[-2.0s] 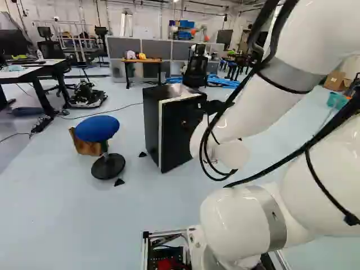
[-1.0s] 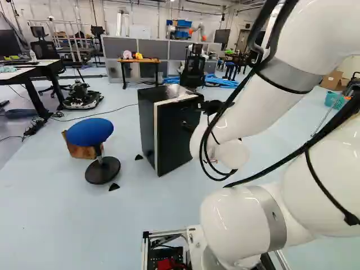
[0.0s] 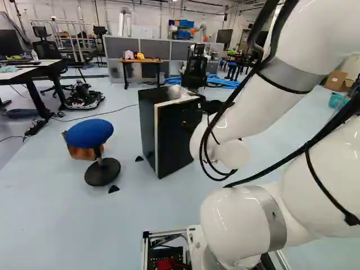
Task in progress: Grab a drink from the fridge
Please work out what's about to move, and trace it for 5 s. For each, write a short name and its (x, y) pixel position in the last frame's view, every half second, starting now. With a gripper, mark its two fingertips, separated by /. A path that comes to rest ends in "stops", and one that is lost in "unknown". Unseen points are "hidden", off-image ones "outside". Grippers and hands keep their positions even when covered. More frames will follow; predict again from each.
black mini fridge door: (178, 137) (180, 138) (183, 140) (187, 142) (191, 144) (196, 147) (202, 149) (207, 150) stops

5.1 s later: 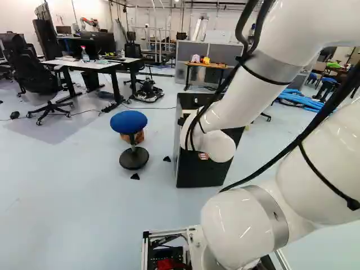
robot's right gripper: (184, 115)/(209, 118) (183, 114)/(207, 118) (181, 113)/(205, 118) (179, 113)/(202, 118) (177, 113)/(200, 118) (177, 114)/(199, 119) (179, 116)/(200, 122) (181, 115)/(200, 122) (181, 113)/(199, 121) stops

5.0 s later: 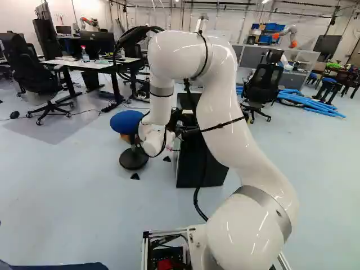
black mini fridge door: (208, 150) (208, 150) (208, 150) (208, 151) (208, 152) (209, 154) (210, 156) (211, 159) (213, 163) (216, 166) (221, 170)
robot's right gripper: (183, 112)/(201, 120) (185, 112)/(203, 120) (185, 113)/(204, 121) (186, 114)/(204, 121) (186, 115)/(205, 122) (188, 116)/(208, 124) (192, 119)/(212, 127) (198, 122)/(218, 131) (204, 126)/(224, 136) (211, 130)/(232, 143) (219, 135)/(240, 150)

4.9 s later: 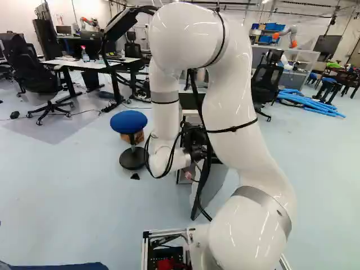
black mini fridge door: (219, 169) (226, 173) (231, 175) (237, 177) (244, 177) (250, 177) (256, 176) (262, 174) (267, 172) (271, 170) (273, 167)
robot's right gripper: (218, 134)/(238, 148) (228, 139)/(248, 156) (239, 146)/(255, 168) (246, 146)/(258, 169) (253, 146)/(260, 170) (261, 146)/(263, 170) (271, 146)/(268, 168) (281, 145)/(274, 166) (288, 146)/(277, 165) (295, 145)/(282, 163) (303, 142)/(290, 160)

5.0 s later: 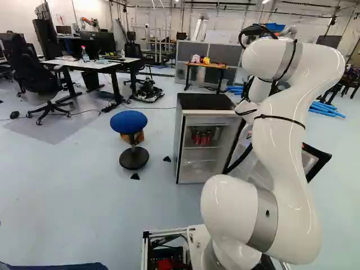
robot's right gripper: (303, 142)/(290, 160) (301, 140)/(293, 160) (295, 134)/(296, 156) (284, 129)/(295, 151) (271, 125)/(288, 144) (256, 121)/(278, 137) (240, 119)/(264, 132) (225, 119)/(249, 127) (211, 123)/(234, 127) (204, 128)/(226, 130) (203, 131)/(224, 133)

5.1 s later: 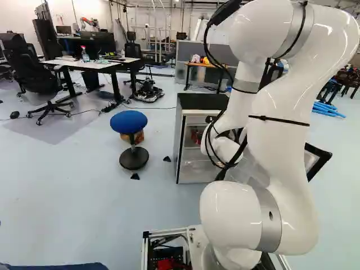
robot's right gripper: (203, 131)/(223, 133) (201, 133)/(220, 134) (200, 134)/(218, 135) (199, 138)/(217, 139) (198, 140)/(216, 142) (198, 140)/(215, 141) (198, 138)/(215, 140) (199, 137)/(215, 138) (199, 136)/(216, 138) (201, 136)/(213, 137) (202, 136)/(213, 137)

